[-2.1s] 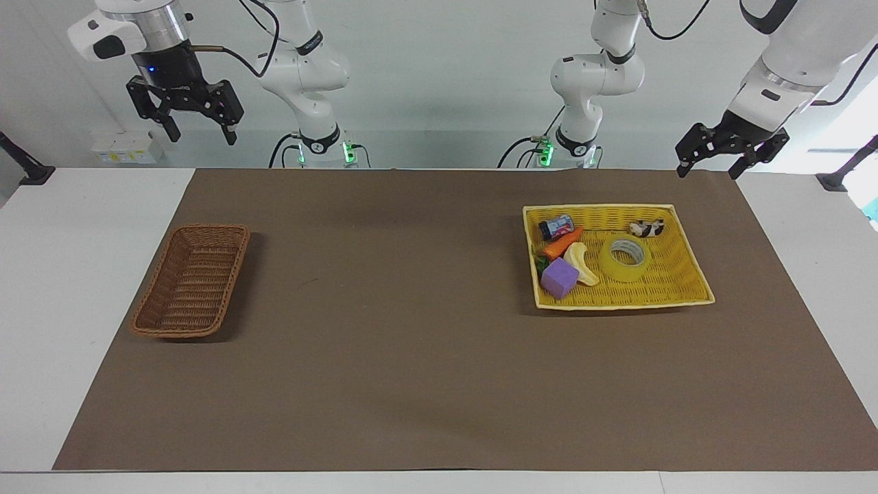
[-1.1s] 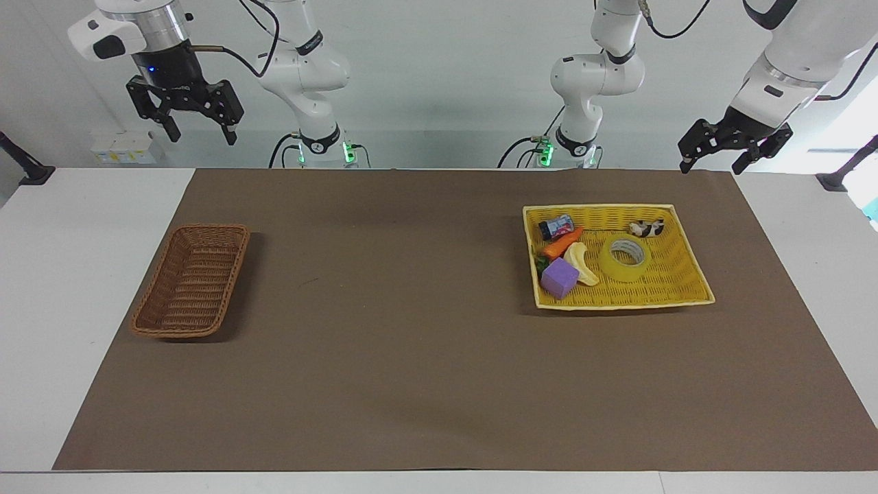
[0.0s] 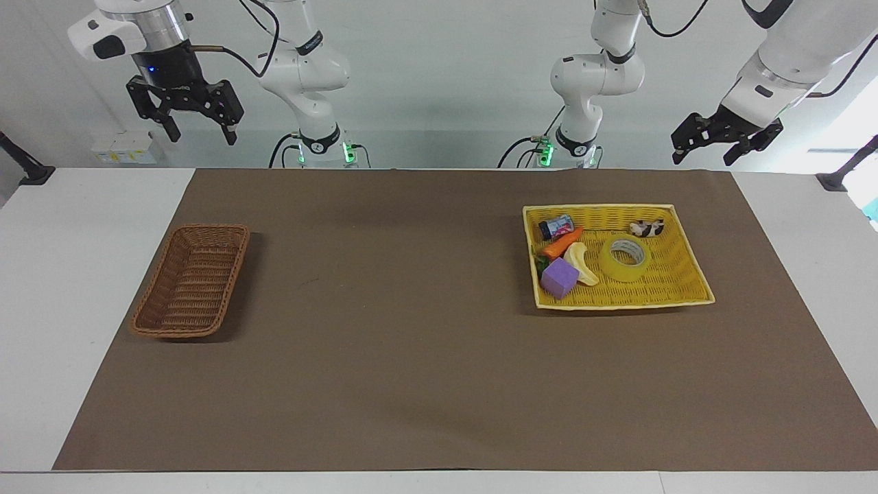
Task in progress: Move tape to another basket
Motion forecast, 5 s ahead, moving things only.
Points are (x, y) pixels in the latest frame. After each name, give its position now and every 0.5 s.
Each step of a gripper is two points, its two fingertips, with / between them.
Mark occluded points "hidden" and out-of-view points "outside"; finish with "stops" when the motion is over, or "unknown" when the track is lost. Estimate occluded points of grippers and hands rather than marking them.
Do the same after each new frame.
robot's left gripper: (681, 160)/(728, 160) (676, 158)/(724, 159) (688, 159)/(735, 158) (688, 159)/(735, 158) (688, 159)/(735, 158) (687, 159)/(734, 158) (691, 174)/(736, 172) (680, 203)/(723, 203) (654, 225)/(692, 229) (638, 246)/(671, 249) (634, 261)/(651, 262)

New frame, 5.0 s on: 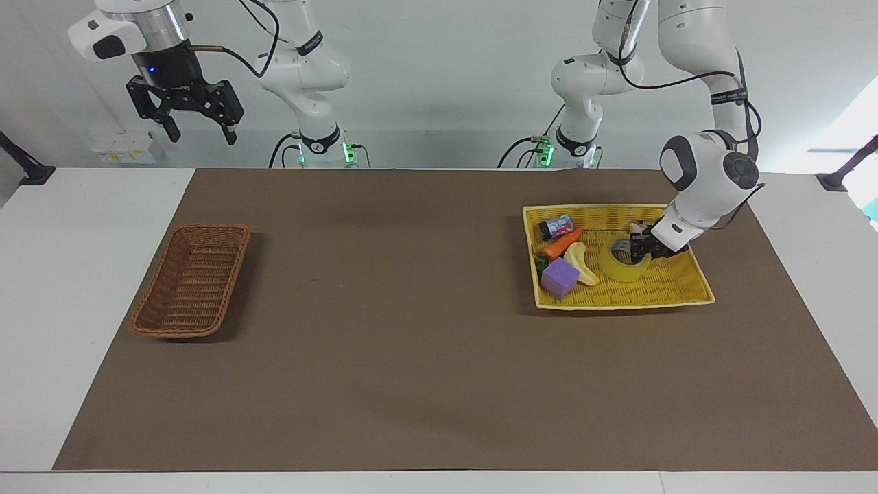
yellow tape roll: (626, 258) (636, 253) (622, 240) (558, 230) (496, 212) (443, 195) (396, 181) (371, 171) (363, 177) (352, 179) (303, 198)
robot's left gripper: (635, 261)/(649, 262) (654, 256)/(663, 257) (638, 244)/(646, 244) (567, 234)/(575, 234) (507, 214)/(514, 215) (437, 198)/(445, 199) (409, 186)/(417, 187) (384, 177)/(392, 180) (374, 182)/(382, 185) (377, 166)/(405, 176) (480, 208)/(506, 207)
robot's right gripper: (178, 138)/(231, 141) (178, 138)/(231, 141) (178, 138)/(231, 141) (177, 137)/(230, 140) (223, 151)/(274, 148) (308, 182)/(350, 169) (330, 177)/(362, 158) (338, 184)/(367, 162) (352, 179)/(366, 168) (359, 177)/(359, 177) (304, 198)/(304, 198)

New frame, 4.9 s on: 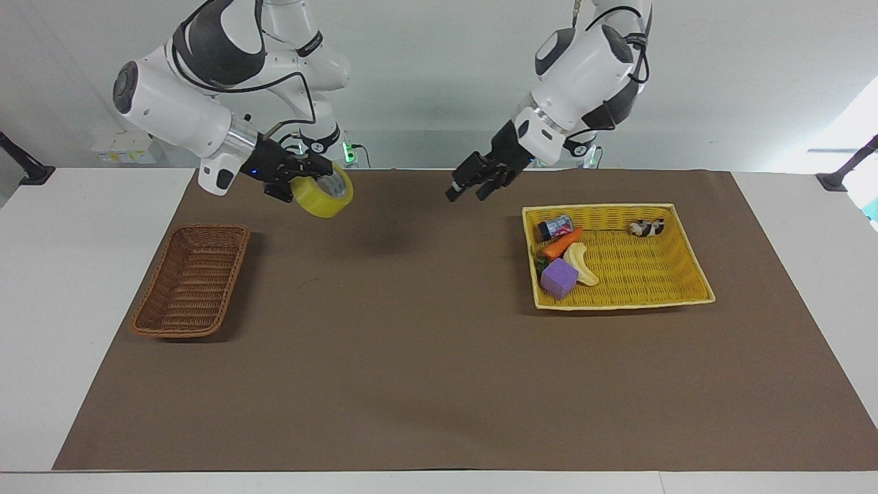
yellow tape roll: (322, 189) (245, 226) (205, 246) (198, 258) (196, 267) stops
robot's left gripper: (450, 197)/(477, 197) (560, 234)/(591, 230) (637, 239)/(681, 239) (680, 180)/(729, 181) (695, 168)/(746, 167) stops
robot's right gripper: (325, 190)/(325, 190) (245, 229)/(245, 229) (207, 248)/(207, 248) (198, 260)/(200, 260) (173, 277)/(201, 262) (171, 281)/(210, 261) (195, 261)/(242, 249) (206, 226)/(257, 222) (162, 169)/(216, 172) (179, 155)/(230, 160) (179, 152)/(229, 158)

